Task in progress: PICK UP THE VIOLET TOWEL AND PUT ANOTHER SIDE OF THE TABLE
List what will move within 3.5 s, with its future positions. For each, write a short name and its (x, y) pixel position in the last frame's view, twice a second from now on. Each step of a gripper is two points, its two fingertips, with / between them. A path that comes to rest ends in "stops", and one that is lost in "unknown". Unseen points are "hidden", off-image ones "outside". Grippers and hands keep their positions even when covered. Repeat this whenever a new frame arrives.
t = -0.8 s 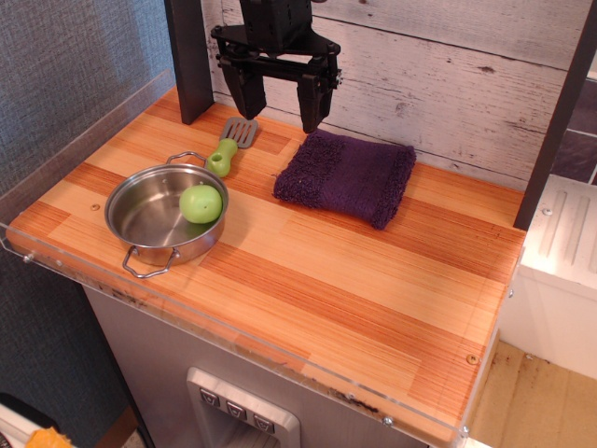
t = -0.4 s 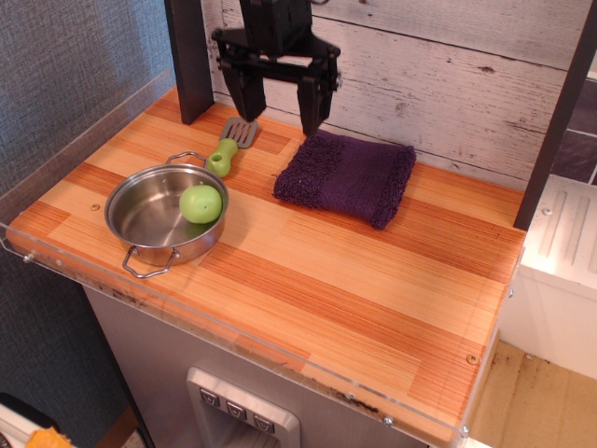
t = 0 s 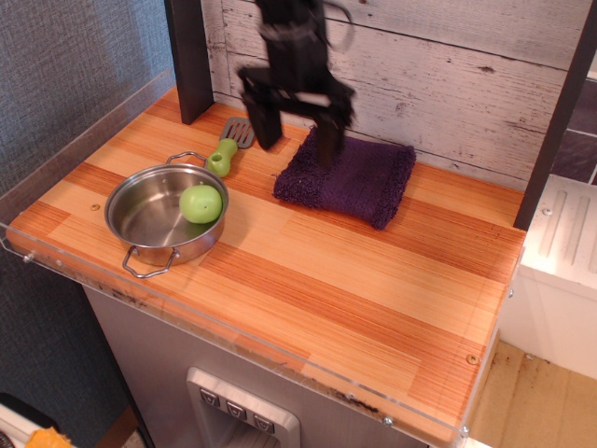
violet towel: (346, 176) (349, 177) (352, 178) (345, 215) (327, 262) (309, 303) stops
black robot gripper: (267, 149)/(326, 168) (299, 168)/(355, 187) (309, 175)/(363, 194) (299, 207)/(354, 231) (278, 251)/(334, 281) (258, 290)/(314, 327) (266, 258)/(324, 294) (253, 184)/(319, 213)

